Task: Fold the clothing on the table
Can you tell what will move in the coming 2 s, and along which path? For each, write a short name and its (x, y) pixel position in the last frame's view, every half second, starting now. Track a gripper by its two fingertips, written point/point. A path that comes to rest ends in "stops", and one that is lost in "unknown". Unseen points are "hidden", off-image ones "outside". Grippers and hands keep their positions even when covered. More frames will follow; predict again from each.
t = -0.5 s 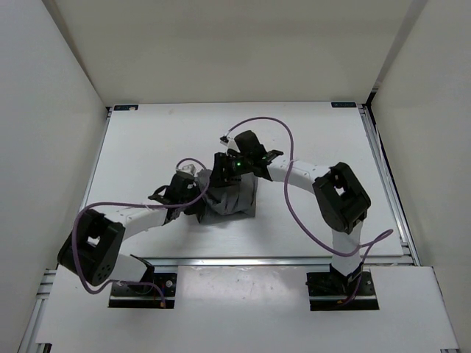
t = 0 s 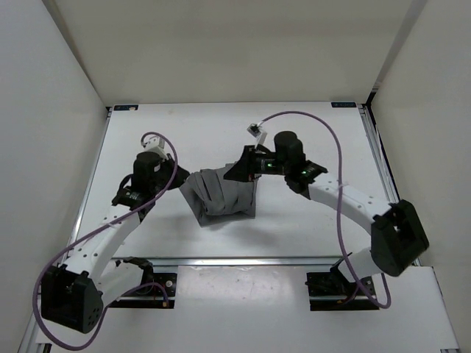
robot's left gripper: (189, 173)/(189, 173) (205, 204)/(205, 204) (201, 207)/(201, 207) (173, 200)/(185, 196) (177, 209)/(189, 207)
robot's right gripper: (224, 175)/(225, 175) (253, 176)/(253, 176) (252, 180)/(258, 180) (289, 184)/(298, 187) (292, 199)/(302, 202)

